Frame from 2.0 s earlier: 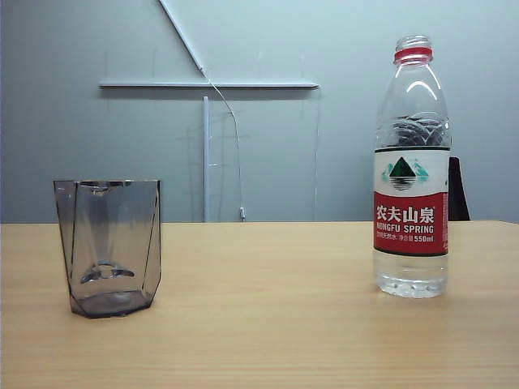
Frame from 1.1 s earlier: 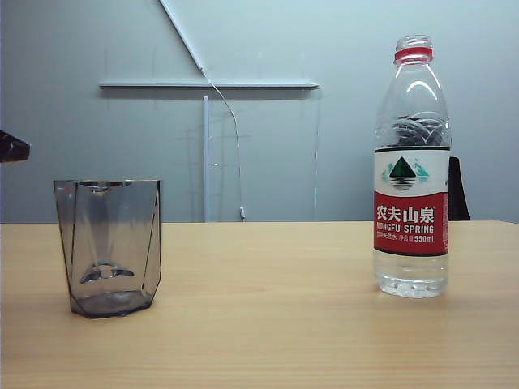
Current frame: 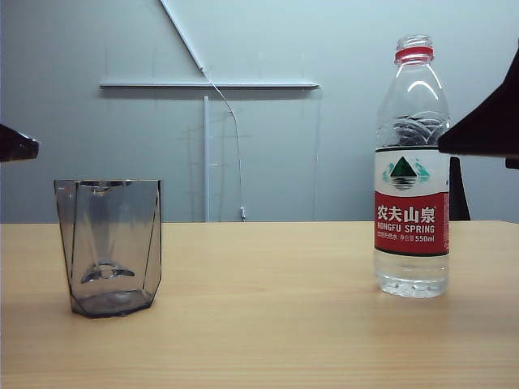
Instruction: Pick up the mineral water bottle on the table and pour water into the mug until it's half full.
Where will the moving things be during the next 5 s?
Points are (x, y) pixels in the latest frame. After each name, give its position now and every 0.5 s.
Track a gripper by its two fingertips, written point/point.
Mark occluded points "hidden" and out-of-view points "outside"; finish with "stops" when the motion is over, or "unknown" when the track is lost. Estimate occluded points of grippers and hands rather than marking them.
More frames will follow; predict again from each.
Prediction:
clear water bottle with red label: (412, 169) (412, 169) (412, 169) (412, 169) (414, 169) (347, 131) (274, 134) (250, 141) (228, 140) (225, 141) (229, 146)
robot's left gripper: (46, 153)/(46, 153) (46, 153)/(46, 153) (46, 153)/(46, 153) (45, 153)/(45, 153) (45, 154)/(45, 154) (10, 161)/(10, 161) outside outside outside (2, 162)/(2, 162) (2, 162)/(2, 162)
robot's right gripper: (447, 138)/(515, 156) (432, 147)/(498, 159) (380, 182)/(437, 191) (362, 190)/(417, 198) (374, 191)/(408, 196) (290, 170)/(320, 165) (255, 172)/(276, 150) (238, 189)/(254, 158) (229, 183)/(241, 150) (234, 184)/(240, 148) (240, 188)/(241, 150)

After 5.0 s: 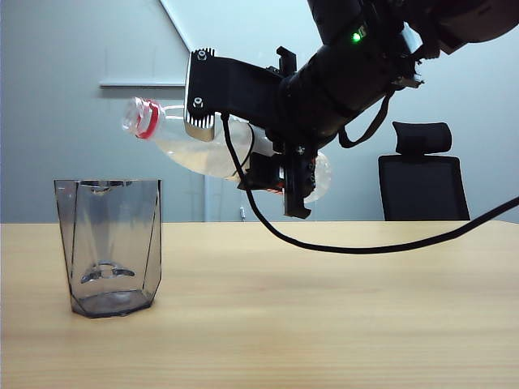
clear water bottle with red label: (230, 147) (235, 150) (242, 151) (247, 150) (249, 150) (253, 150) (251, 149) (251, 148) (247, 145) (240, 136) (254, 72)
robot's right gripper: (241, 188)/(242, 150) (250, 188)/(247, 150) (256, 185)/(251, 146) (262, 182)/(257, 143) (265, 181)/(258, 142) (268, 181)/(261, 142) (266, 179)/(258, 140) (267, 179)/(259, 140) (259, 178)/(255, 139) (248, 176)/(253, 138) (223, 101)/(261, 95)

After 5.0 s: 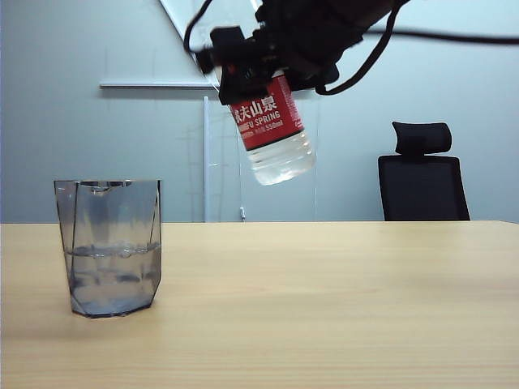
clear water bottle with red label: (254, 71) (285, 137) (350, 171) (345, 171) (350, 169) stops
robot's left gripper: (2, 162)/(2, 162) (1, 162)/(1, 162) (1, 162)/(1, 162) (1, 162)/(1, 162) (1, 162)/(1, 162) (1, 162)/(1, 162) outside outside outside stops
robot's right gripper: (223, 101)/(261, 94) (250, 158)/(291, 162) (316, 190)/(357, 197) (293, 186)/(363, 200) (298, 183)/(367, 198) (327, 178)/(400, 196) (362, 116)/(436, 144) (491, 45)/outside outside outside outside

